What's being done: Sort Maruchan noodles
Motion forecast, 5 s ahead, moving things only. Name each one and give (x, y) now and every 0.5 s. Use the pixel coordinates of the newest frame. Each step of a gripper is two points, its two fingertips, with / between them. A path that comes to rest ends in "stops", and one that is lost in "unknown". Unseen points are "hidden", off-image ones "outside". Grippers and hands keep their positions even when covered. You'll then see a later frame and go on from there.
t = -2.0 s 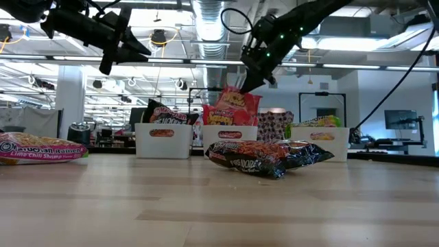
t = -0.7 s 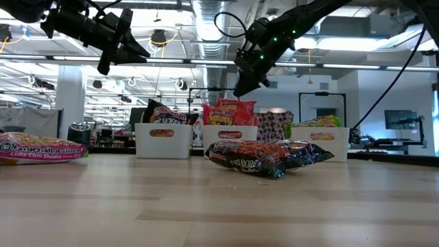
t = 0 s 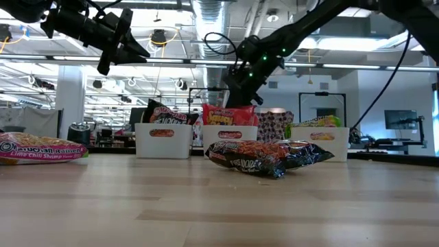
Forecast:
robot's right gripper: (224, 110)/(228, 111) (223, 114)/(226, 116) (222, 108)/(226, 110) (237, 84)/(240, 88) (232, 100)/(235, 104) (232, 122)/(236, 126) (231, 132)/(235, 134) (237, 129)/(242, 133) (247, 122)/(253, 127) (277, 86)/(281, 92) (320, 47)/(321, 54)

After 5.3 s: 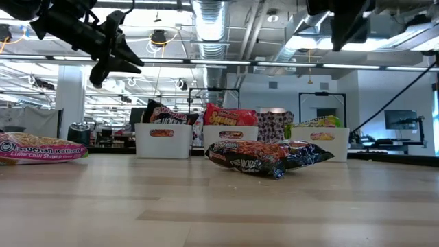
black Fire Noodle packet: (266, 157) (266, 157) (266, 157) (257, 156) (242, 153) (221, 148) (193, 110) (177, 76) (179, 59) (184, 43) (184, 42)
robot's left gripper: (142, 70)/(144, 64) (141, 71)/(143, 66) (136, 78)/(139, 73) (136, 77)/(139, 72) (136, 78)/(138, 72) (136, 78)/(138, 73) (135, 78)/(138, 73) (136, 78)/(138, 73) (142, 68)/(144, 63) (145, 62)/(146, 57) (147, 56)/(150, 48)
robot's right gripper: (333, 43)/(334, 51) (346, 74)/(346, 83) (305, 96)/(309, 114) (288, 138)/(298, 153) (269, 157)/(283, 171) (261, 154)/(264, 157) (227, 109)/(227, 109) (199, 68)/(200, 68) (201, 63)/(201, 63) (200, 42)/(200, 42) (203, 46)/(203, 46)

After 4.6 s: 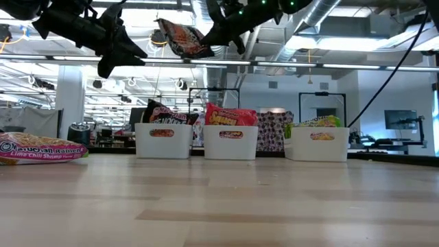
black Fire Noodle packet: (185, 40) (184, 43) (182, 57) (182, 60) (181, 63) (181, 65) (180, 65) (178, 66) (170, 62) (162, 70) (159, 88)
robot's left gripper: (145, 62)/(147, 56) (148, 55)/(150, 47) (147, 56)/(149, 47) (153, 58)/(155, 42) (163, 58)/(164, 40) (171, 65)/(172, 47) (171, 58)/(171, 53) (171, 56)/(171, 53) (162, 44)/(162, 44) (153, 55)/(153, 54) (152, 80)/(152, 80)
robot's right gripper: (201, 42)/(201, 42) (201, 44)/(201, 44) (200, 54)/(200, 54) (201, 60)/(201, 60) (197, 57)/(198, 57) (197, 57)/(197, 57) (197, 57)/(198, 57) (193, 43)/(198, 47) (201, 22)/(206, 27) stops

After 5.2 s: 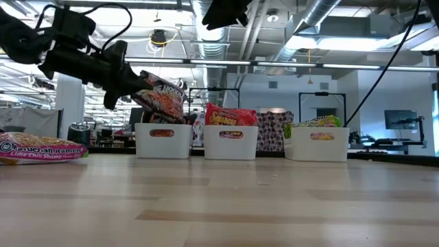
black Fire Noodle packet: (159, 97) (159, 103) (162, 92) (161, 102) (168, 112) (170, 115) (171, 117) stops
black Fire Noodle packet: (167, 127) (166, 130) (166, 129) (166, 131) (167, 134) (169, 135) stops
robot's left gripper: (152, 87)/(153, 87) (150, 101)/(150, 101) (155, 84)/(155, 83) (155, 93)/(155, 93) (162, 104)/(162, 104) (157, 115)/(159, 111) (161, 111)/(163, 104) (162, 104)/(165, 96) (163, 96)/(165, 88) (178, 66)/(179, 57) (175, 97)/(179, 91)

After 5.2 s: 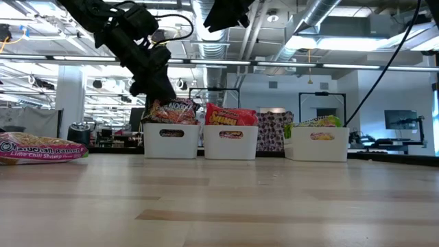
black Fire Noodle packet: (171, 119) (173, 122) (175, 125) (170, 124) (165, 124) stops
robot's left gripper: (172, 100)/(176, 95) (166, 109)/(170, 105) (166, 130)/(171, 127) (155, 130)/(159, 128) (152, 127)/(156, 125) (156, 97)/(159, 93) (150, 61)/(152, 53) (149, 61)/(151, 49) (103, 76)/(112, 60) (54, 94)/(67, 85) (36, 116)/(50, 112)
robot's right gripper: (205, 26)/(210, 31) (205, 26)/(210, 31) (205, 26)/(210, 31) (205, 26)/(210, 31) (205, 26)/(210, 31) (205, 26)/(210, 32) (202, 21)/(208, 28) (202, 20)/(208, 28) (205, 22)/(210, 30) (210, 28)/(215, 35) (213, 30)/(217, 38)

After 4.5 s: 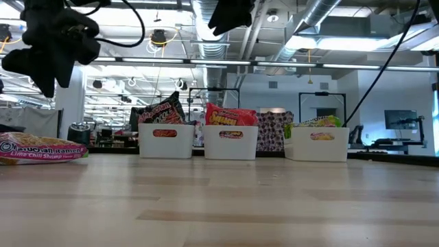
pink Lime Chili Shrimp ramen packet: (36, 149) (36, 149) (36, 149) (34, 149) (33, 149) (49, 136) (70, 120) (95, 99) (123, 68) (143, 46) (157, 31)
robot's left gripper: (54, 94)/(67, 85) (36, 116)/(50, 112) (41, 132)/(56, 132) (33, 150)/(47, 155) (37, 157)/(39, 158) (67, 139)/(67, 139) (89, 116)/(89, 116) (105, 93)/(105, 93) (131, 62)/(131, 62) (146, 27)/(146, 27) (153, 17)/(153, 17)
robot's right gripper: (210, 28)/(215, 35) (213, 30)/(217, 38) (215, 33)/(219, 40) (215, 33)/(219, 40) (215, 33)/(219, 40) (220, 34)/(224, 42) (223, 11)/(229, 28) outside/(251, 4) outside outside outside/(220, 11)

